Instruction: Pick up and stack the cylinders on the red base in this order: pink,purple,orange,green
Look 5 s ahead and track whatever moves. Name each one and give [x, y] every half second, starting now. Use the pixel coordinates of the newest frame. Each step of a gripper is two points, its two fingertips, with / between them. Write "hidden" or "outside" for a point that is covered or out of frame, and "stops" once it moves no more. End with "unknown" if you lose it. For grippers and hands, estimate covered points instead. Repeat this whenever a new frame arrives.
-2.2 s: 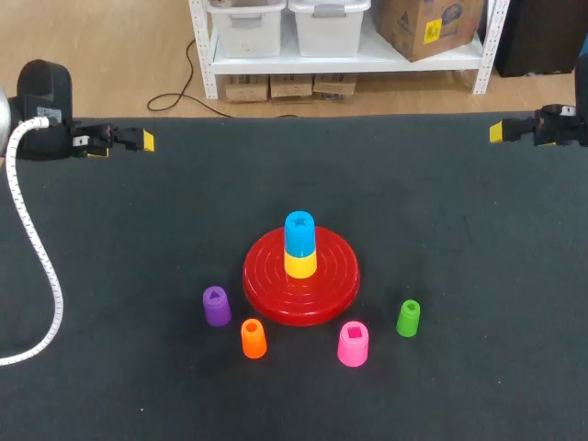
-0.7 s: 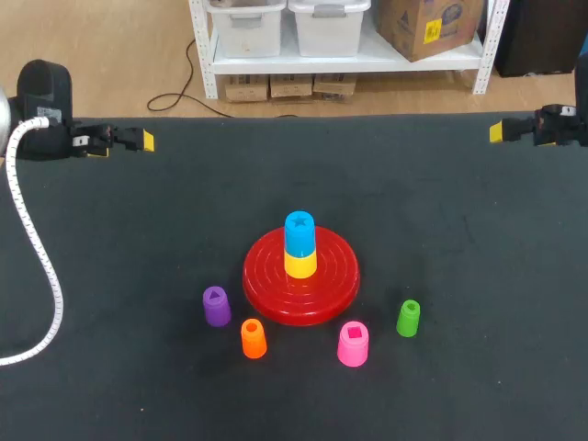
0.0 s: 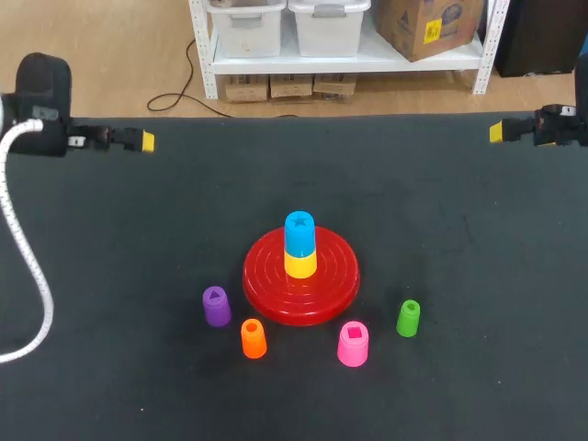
robot's left gripper: [111, 155]/[152, 156] [138, 188]/[167, 216] [167, 190]/[176, 228] [167, 192]/[173, 230] [151, 196]/[156, 236] [145, 199]/[152, 238] stops

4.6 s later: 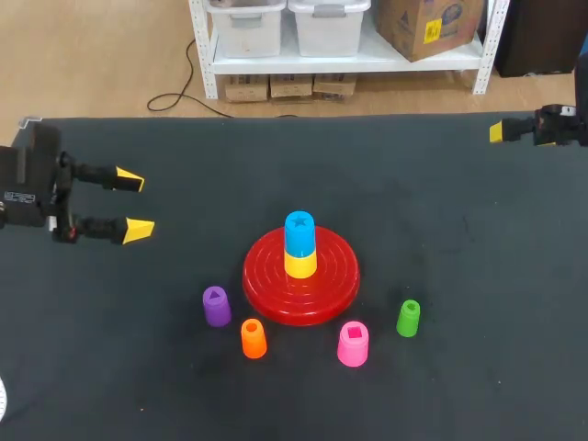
pink cylinder: [353, 344] [353, 344] [353, 344] [353, 344] [353, 344] [353, 344] [353, 344] [353, 341] [349, 320] [334, 243] [306, 214]
robot's right gripper: [490, 146]/[531, 149] [473, 163]/[513, 158] [430, 234]/[462, 202] [385, 300]/[417, 259] [361, 344]/[393, 298] [347, 361]/[379, 315] [344, 353]/[366, 319] [348, 347]/[361, 326] [344, 326]/[356, 306] [334, 239]/[347, 221] [298, 214]/[310, 196]

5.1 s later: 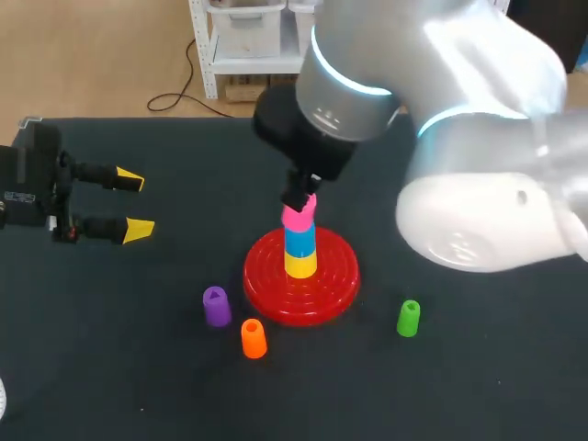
robot's right gripper: [294, 213]/[307, 195] [288, 210]/[300, 192] [292, 216]/[304, 199] [295, 225]/[308, 207] [292, 225]/[305, 206] [275, 237]/[299, 202] [267, 219]/[298, 171] [248, 248]/[279, 197] [223, 259]/[259, 211] [220, 289]/[258, 241] [202, 304]/[242, 256]

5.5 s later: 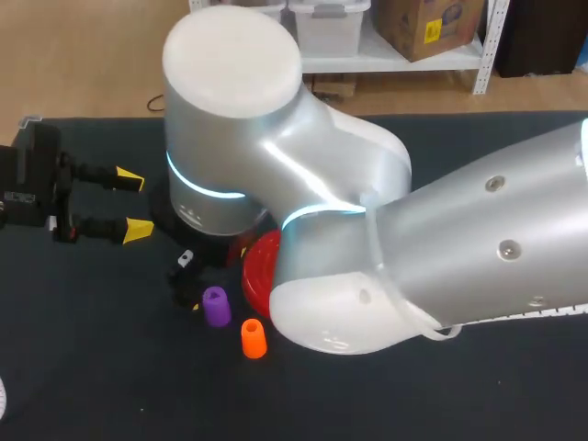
purple cylinder: [217, 306] [217, 306] [217, 306] [217, 306] [217, 306] [217, 306] [217, 306] [217, 306] [217, 306] [217, 304] [221, 283]
robot's right gripper: [195, 307]/[235, 261] [204, 310]/[244, 265] [200, 312]/[240, 267] [197, 320]/[239, 279] [201, 310]/[230, 281] [204, 309]/[227, 287] [205, 313]/[230, 289] [206, 312]/[227, 292] [207, 311]/[225, 294] [209, 309]/[223, 295] [206, 288]/[221, 272]

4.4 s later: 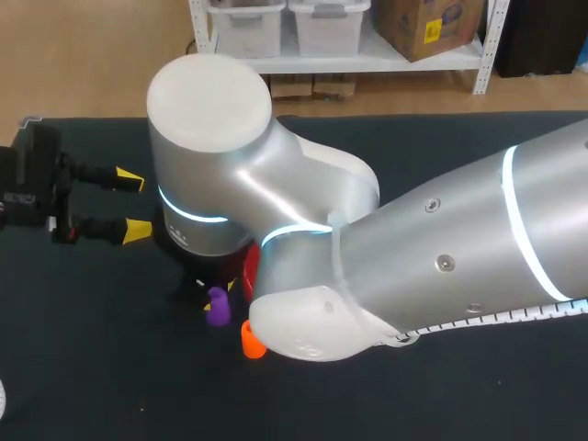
purple cylinder: [217, 306] [219, 294] [231, 239] [274, 189] [291, 184] [300, 184] [297, 188] [296, 190] [298, 190] [297, 187] [301, 186]
robot's right gripper: [208, 309]/[224, 294] [210, 299]/[224, 284] [219, 242]/[234, 226] [261, 188]/[281, 174] [279, 183]/[299, 172] [290, 184]/[311, 173] [285, 188]/[305, 178] [284, 190]/[304, 179] [288, 192]/[308, 182] [287, 187]/[307, 178] [291, 186]/[311, 177]

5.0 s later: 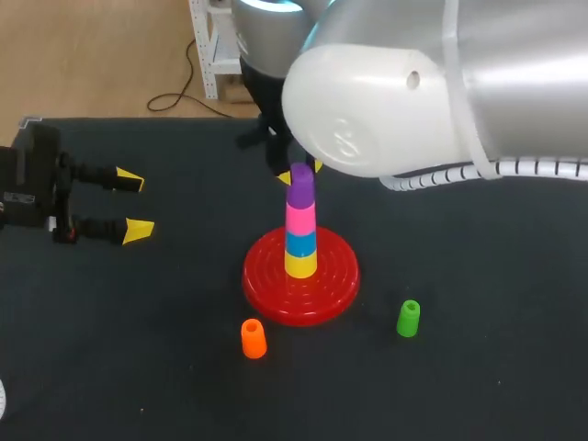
robot's right gripper: [291, 186]/[311, 177] [290, 193]/[311, 184] [280, 185]/[309, 172] [244, 213]/[304, 175] [234, 309]/[285, 264] [223, 331]/[270, 287] [230, 351]/[276, 308] [238, 351]/[276, 315] [243, 348]/[265, 327] [245, 345]/[263, 328] [247, 344]/[262, 330]

